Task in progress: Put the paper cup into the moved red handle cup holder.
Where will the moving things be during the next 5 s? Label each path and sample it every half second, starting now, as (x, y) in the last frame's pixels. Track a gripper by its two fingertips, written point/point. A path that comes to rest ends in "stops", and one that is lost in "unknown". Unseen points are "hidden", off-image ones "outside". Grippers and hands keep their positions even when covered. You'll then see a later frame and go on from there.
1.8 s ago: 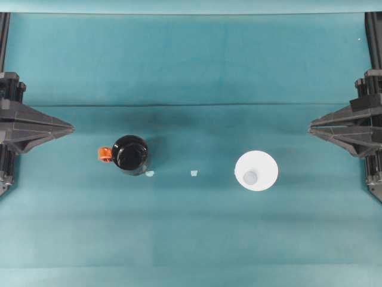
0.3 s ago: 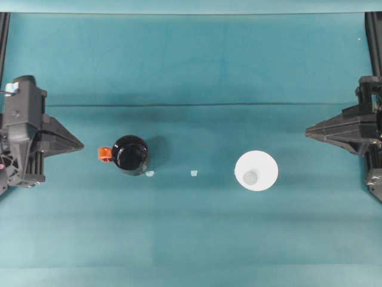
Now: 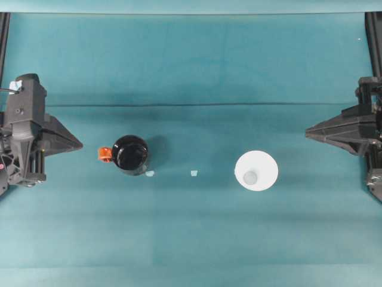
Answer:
black cup holder with red handle: (128, 155) (128, 155) (128, 155) (128, 155) (128, 155) (128, 155) (128, 154) (128, 151) (129, 147) (136, 139) (152, 132)
robot's left gripper: (86, 145)/(86, 148) (88, 129)/(88, 168) (102, 132)/(102, 170) (113, 136)/(113, 172) (115, 137)/(115, 173) (115, 137)/(116, 172) (115, 139)/(115, 171) (114, 150)/(114, 160) (115, 149)/(114, 159) (104, 134)/(103, 145) (134, 127)/(133, 139)

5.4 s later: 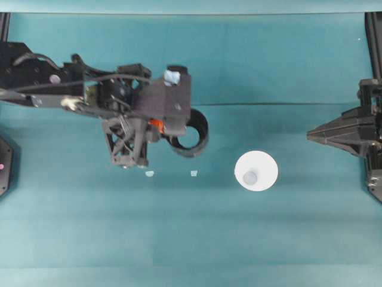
black cup holder with red handle: (184, 132) (191, 159) (189, 164) stops
robot's left gripper: (167, 127)/(166, 139) (177, 152)/(175, 163) (179, 158)/(178, 168) (175, 157)/(174, 168) (178, 157)/(176, 167) (178, 152)/(177, 173) (177, 144)/(173, 180) (139, 139)/(133, 179) (122, 136)/(116, 177) stops
robot's right gripper: (310, 134)/(310, 134) (313, 130)/(313, 130) (313, 130)/(313, 130) (313, 130)/(313, 130) (313, 129)/(313, 129) (313, 129)/(313, 129) (314, 134)/(314, 134) (320, 135)/(322, 116) (295, 148)/(305, 111) (266, 155)/(282, 121) (259, 164)/(278, 134)

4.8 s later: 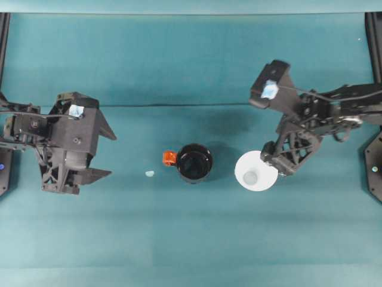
white paper cup: (256, 170) (256, 170) (256, 170) (260, 170) (258, 171) (252, 159) (242, 140) (207, 133) (196, 146) (194, 157) (194, 160)
robot's right gripper: (261, 159)/(280, 129) (259, 168)/(278, 139) (257, 169)/(275, 141) (264, 163)/(266, 161) (264, 164)/(264, 164) (261, 148)/(261, 148) (247, 126)/(247, 126) (212, 119)/(212, 119) (204, 130)/(204, 130) (201, 145)/(201, 145) (199, 146)/(199, 146)

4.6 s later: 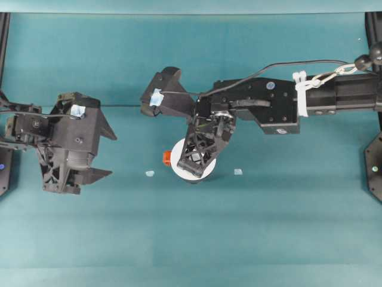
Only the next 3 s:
robot's right gripper: (201, 145)/(201, 145) (199, 147)/(200, 146) (192, 163)/(209, 133) (192, 161)/(208, 131) (198, 151)/(213, 118) (213, 150)/(228, 114) (217, 149)/(231, 112)

